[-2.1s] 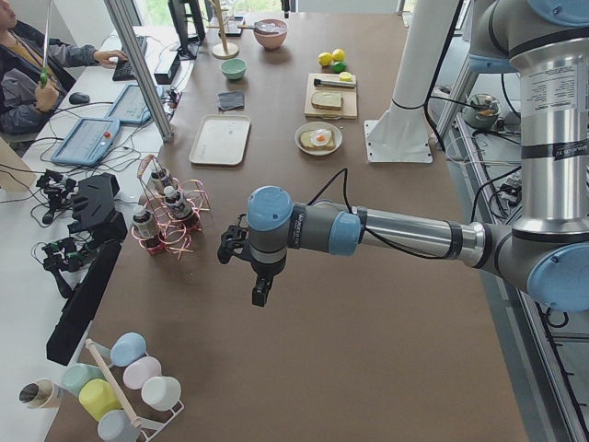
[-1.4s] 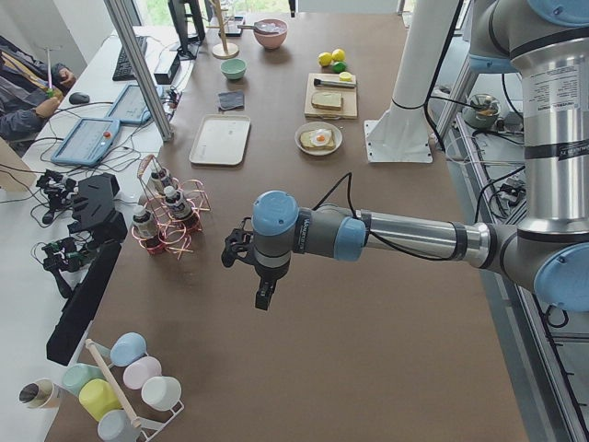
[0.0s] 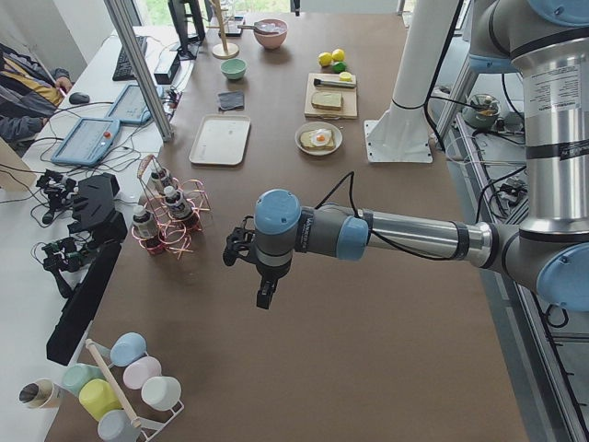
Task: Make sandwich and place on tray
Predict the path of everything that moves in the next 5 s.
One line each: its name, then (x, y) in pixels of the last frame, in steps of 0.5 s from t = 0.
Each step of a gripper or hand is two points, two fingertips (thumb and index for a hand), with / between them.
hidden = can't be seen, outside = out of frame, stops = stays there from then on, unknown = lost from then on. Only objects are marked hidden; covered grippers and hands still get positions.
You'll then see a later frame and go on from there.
robot's right gripper: (298, 16)/(297, 11) (297, 16)/(296, 10) (294, 25)/(293, 19) (293, 53)/(293, 49) (299, 74)/(300, 69) (311, 87)/(312, 83) (317, 94)/(318, 90) (320, 96)/(320, 93) (321, 96)/(321, 93) (321, 96)/(321, 95) (313, 91)/(313, 90)

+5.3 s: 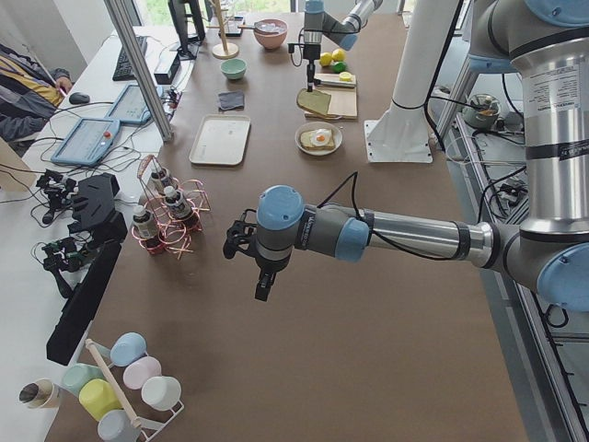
plain bread slice: (314, 102) (314, 123) (315, 127) (316, 130) (317, 132) (318, 133) (318, 134) (318, 134) (318, 134) hidden hidden
robot's left gripper: (263, 295)/(274, 264) (265, 296)/(275, 266) (266, 298)/(276, 267) (268, 299)/(278, 268) (269, 300)/(279, 269) (265, 290)/(273, 258) (263, 244)/(265, 216) (283, 205)/(280, 182) (300, 177)/(297, 158) (310, 164)/(309, 150) (316, 161)/(315, 151)
robot's right gripper: (309, 93)/(309, 93) (308, 114)/(308, 114) (309, 126)/(309, 126) (309, 123)/(309, 123) (311, 128)/(310, 127) (306, 125)/(303, 122) (292, 104)/(290, 101) (281, 79)/(281, 75) (280, 58)/(279, 53) (286, 40)/(284, 34) (289, 37)/(287, 31)

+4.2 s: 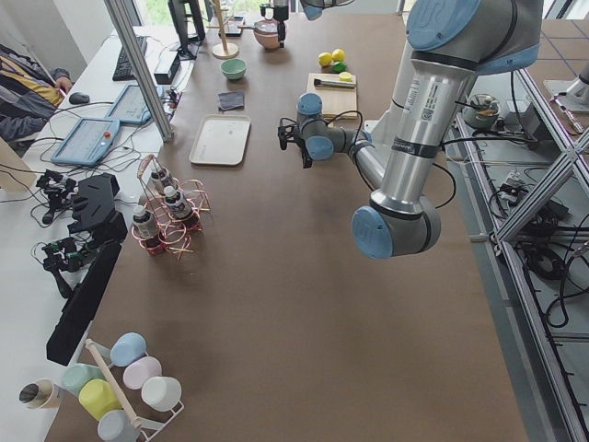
plain bread slice: hidden hidden (318, 134) (318, 134) (318, 133) (285, 132) (243, 130) (222, 132) (217, 134) stops
round white plate: (318, 138) (318, 138) (318, 138) (318, 138) (318, 136) (285, 135) (244, 134) (223, 137) (217, 139) stops
bread slice with fried egg: hidden hidden (318, 139) (317, 138) (317, 137) (284, 136) (243, 135) (223, 138) (217, 140) stops
robot's left gripper: (305, 168)/(303, 153) (313, 163)/(312, 151) (319, 160)/(318, 152) (321, 159)/(321, 154) (321, 155)/(321, 155) (301, 147)/(301, 147) (252, 148)/(252, 147) (227, 153)/(227, 152) (226, 151)/(224, 147) (234, 151)/(229, 133) (248, 160)/(244, 139)
robot's right gripper: (282, 48)/(280, 42) (288, 38)/(286, 32) stops

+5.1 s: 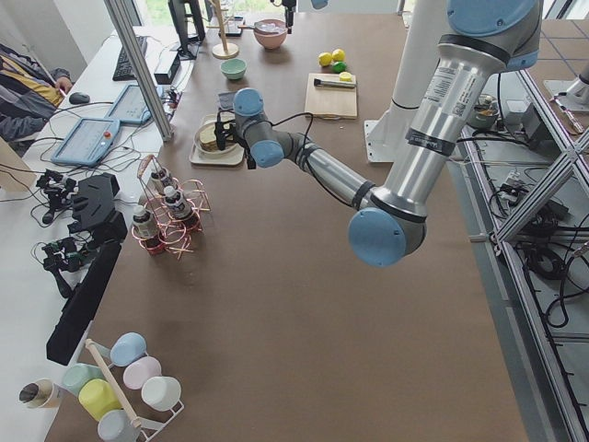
reacher stick with green handle: (48, 74) (48, 74) (48, 74) (48, 74) (48, 74) (48, 74) (48, 74) (48, 73) (47, 70) (46, 65) (41, 53)
hand on the right: (57, 87)/(64, 92) (57, 87)/(64, 92) (57, 87)/(64, 92) (57, 87)/(64, 92) (56, 87)/(63, 92) (55, 86)/(61, 90) (50, 82)/(56, 86) (47, 78)/(52, 82) (46, 76)/(51, 79) (44, 71)/(49, 73) (54, 62)/(60, 59)
robot's left gripper: (250, 168)/(248, 146) (249, 223)/(256, 199) (245, 262)/(257, 235) (249, 272)/(261, 244) (253, 274)/(264, 245) (252, 280)/(264, 251) (253, 316)/(262, 282) (266, 329)/(272, 294) (271, 335)/(276, 299) (268, 331)/(274, 296) (267, 328)/(273, 292)
robot's right gripper: (290, 34)/(288, 28) (287, 27)/(285, 20) (288, 15)/(286, 9) (291, 3)/outside (297, 0)/outside (305, 2)/outside stops

